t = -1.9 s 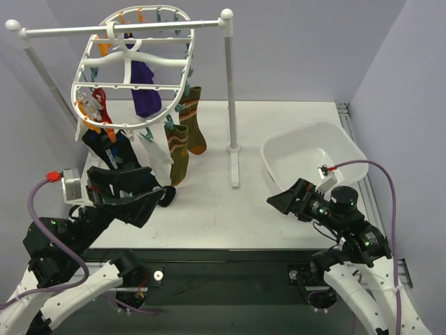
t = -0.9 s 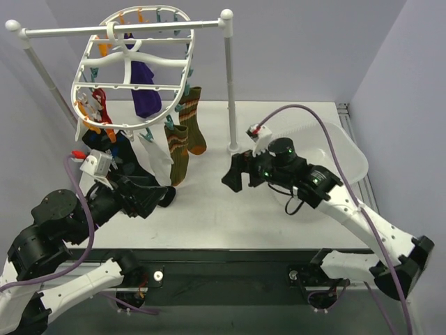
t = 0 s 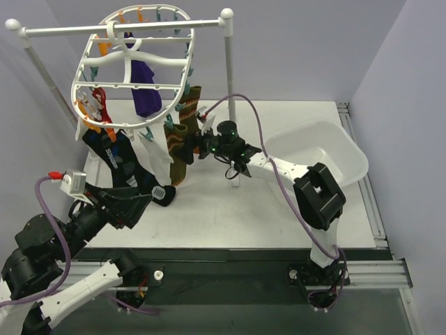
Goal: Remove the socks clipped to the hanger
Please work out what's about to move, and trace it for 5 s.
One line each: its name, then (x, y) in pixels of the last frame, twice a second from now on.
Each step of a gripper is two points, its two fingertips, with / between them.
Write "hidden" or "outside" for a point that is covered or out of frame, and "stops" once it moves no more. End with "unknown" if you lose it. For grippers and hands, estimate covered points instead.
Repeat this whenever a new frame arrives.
olive striped sock: (178, 153) (175, 153) (177, 158) (178, 170) (177, 180) (171, 181) (164, 186) (164, 190) (164, 192) (167, 194) (172, 210)
olive striped sock: (191, 120) (190, 120) (190, 122) (190, 124) (190, 124) (188, 125) (185, 127) (185, 133) (184, 135) (184, 133) (185, 131)
white sock: (158, 160) (156, 160) (155, 161) (154, 162) (151, 161) (149, 163) (143, 165) (138, 166) (135, 166) (138, 165) (141, 164)
black patterned sock: (136, 169) (136, 169) (135, 169) (133, 169) (130, 169) (127, 169) (123, 168) stops
robot's left gripper: (136, 189)/(151, 195) (132, 187)/(147, 194) (139, 188)/(153, 196) (161, 204)/(175, 210) (166, 216)/(179, 217) (179, 213)/(179, 214) (173, 217)/(173, 217) (177, 223)/(177, 223) (178, 225)/(178, 225) (181, 226)/(181, 226) (182, 228)/(182, 228)
robot's right gripper: (174, 154)/(187, 144) (171, 161)/(180, 154) (186, 176)/(186, 176) (193, 193)/(193, 193) (184, 200)/(184, 200) (176, 206)/(176, 206) (178, 173)/(193, 160) (157, 148)/(172, 133) (146, 143)/(159, 129) (139, 138)/(153, 126) (146, 128)/(148, 127)

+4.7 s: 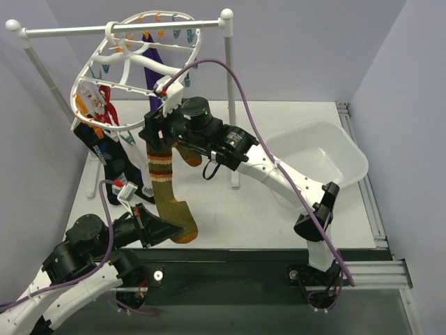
olive striped sock: (168, 195) (176, 224) (182, 235) (189, 222) (199, 222) (212, 210) (231, 194) (296, 165) (311, 180) stops
olive striped sock: (185, 133) (186, 129) (189, 122) (192, 117) (191, 118) (189, 121) (185, 126) stops
white sock: (139, 165) (143, 163) (153, 160) (163, 154) (159, 152) (156, 156) (148, 160) (143, 163) (143, 163) (146, 162) (150, 161)
robot's left gripper: (182, 227)/(182, 227) (184, 230)/(184, 230) (188, 233)/(188, 233) (195, 224)/(195, 224) (205, 227)/(205, 227) (202, 227)/(203, 228) (191, 219)/(197, 228) (188, 216)/(195, 225) (173, 209)/(181, 214) (165, 210)/(173, 215) (163, 211)/(171, 216)
robot's right gripper: (140, 133)/(152, 123) (146, 129)/(149, 127) (153, 151)/(174, 140) (208, 200)/(224, 185) (202, 227)/(207, 215) (202, 220)/(202, 219) (232, 191)/(232, 191) (318, 146)/(318, 147) (281, 148)/(305, 149) (206, 132)/(226, 125) (186, 148)/(194, 142)

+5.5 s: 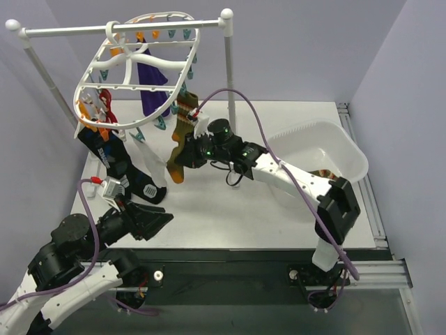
olive striped sock: (182, 137) (180, 153) (178, 162) (170, 167) (163, 169) (165, 172) (167, 174) (169, 174) (172, 203) (173, 226) (175, 224)
white sock: (152, 162) (146, 163) (129, 166) (127, 166) (126, 166) (128, 164) (128, 164) (130, 165) (130, 165) (136, 164) (143, 163)
black patterned sock: (128, 167) (125, 166) (118, 163) (115, 163) (114, 163) (114, 163) (115, 163) stops
robot's left gripper: (164, 210)/(173, 215) (166, 210)/(180, 215) (167, 211)/(180, 214) (176, 213)/(182, 216) (175, 215)/(175, 215) (178, 219)/(178, 219) (181, 221)/(181, 221) (183, 222)/(183, 222) (185, 223)/(185, 223) stops
robot's right gripper: (176, 160)/(176, 160) (175, 183)/(175, 183) (174, 196)/(174, 196) (167, 205)/(167, 205) (176, 186)/(190, 177) (171, 126)/(186, 114) (165, 117)/(174, 111) (159, 109)/(170, 100) (160, 102)/(164, 100) (160, 118)/(178, 107) (200, 172)/(218, 162)

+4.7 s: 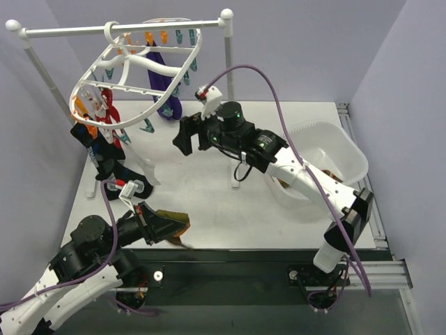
olive striped sock: (173, 226) (177, 223) (178, 216) (180, 218) (185, 213) (219, 193) (287, 169) (300, 178) stops
white sock: (143, 163) (144, 163) (140, 163) (132, 164) stops
robot's left gripper: (186, 223)/(186, 223) (189, 221)/(189, 221) (192, 219)/(192, 219) (193, 217)/(193, 217) (194, 216)/(194, 216) (190, 213)/(192, 218) (185, 213)/(190, 217) (152, 206)/(158, 210) (117, 204)/(125, 205) (97, 208)/(105, 209) (103, 210)/(111, 212)
robot's right gripper: (174, 142)/(194, 131) (205, 193)/(220, 182) (190, 228)/(198, 208) (185, 222)/(191, 209) (173, 211)/(173, 211) (211, 185)/(211, 185) (298, 150)/(298, 150) (304, 159)/(320, 165) (238, 155)/(259, 152) (147, 185)/(163, 173) (132, 173)/(135, 171)

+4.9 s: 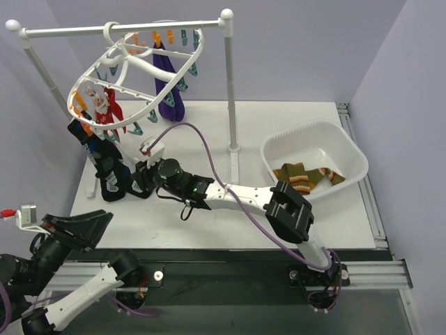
white sock: (131, 163) (143, 167) (156, 169) (167, 171) (164, 172) (157, 173) (153, 176) (148, 181) (143, 185) (144, 187) (153, 177)
robot's left gripper: (103, 210)/(111, 212) (122, 214)/(133, 219) (160, 209)/(172, 215) (170, 202)/(181, 206) (177, 203)/(182, 205) (167, 206)/(180, 212) (164, 205)/(175, 209) (164, 206)/(164, 206) (156, 211)/(156, 211) (157, 212)/(160, 215) (104, 182)/(118, 181)
robot's right gripper: (132, 174)/(137, 171) (146, 181)/(146, 181) (167, 179)/(167, 179) (174, 187)/(174, 187) (166, 195)/(166, 195) (159, 197)/(159, 197) (154, 203)/(154, 203) (149, 197)/(159, 193) (139, 179)/(159, 166) (151, 191)/(152, 191) (155, 186)/(155, 186)

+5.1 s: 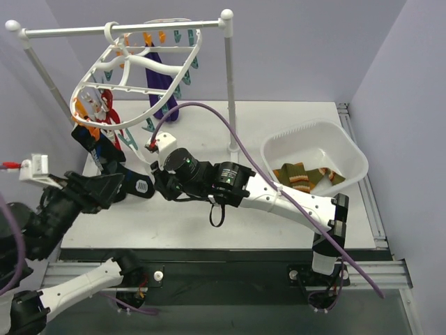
white sock: (154, 174) (163, 174) (166, 179) (167, 181) (175, 185) (232, 171) (313, 161) (303, 175) (299, 179) stops
white oval clip hanger: (136, 73) (135, 73) (134, 72) (135, 72) (136, 72) (137, 71) (140, 65) (156, 56) (158, 58) (152, 64) (152, 66)
black patterned sock: (118, 164) (120, 164) (120, 164) (122, 164) (123, 164) (124, 164) (128, 163) (145, 157) (147, 156) (137, 159) (133, 159)
robot's left gripper: (106, 176)/(123, 174) (123, 152)/(143, 147) (118, 136)/(137, 130) (134, 138)/(148, 133) (138, 132)/(145, 130) (145, 131)/(153, 130) (168, 119)/(172, 118) (182, 110)/(186, 109) (181, 111)/(185, 110) (175, 114)/(178, 113) (176, 114)/(179, 113)
robot's right gripper: (155, 187)/(156, 187) (159, 187)/(159, 186) (163, 185)/(163, 185) (166, 186)/(166, 185) (169, 188)/(170, 187) (244, 157)/(244, 156) (310, 145)/(314, 146) (277, 163)/(300, 164) (197, 183)/(217, 174) (157, 189)/(173, 173) (142, 193)/(155, 176)

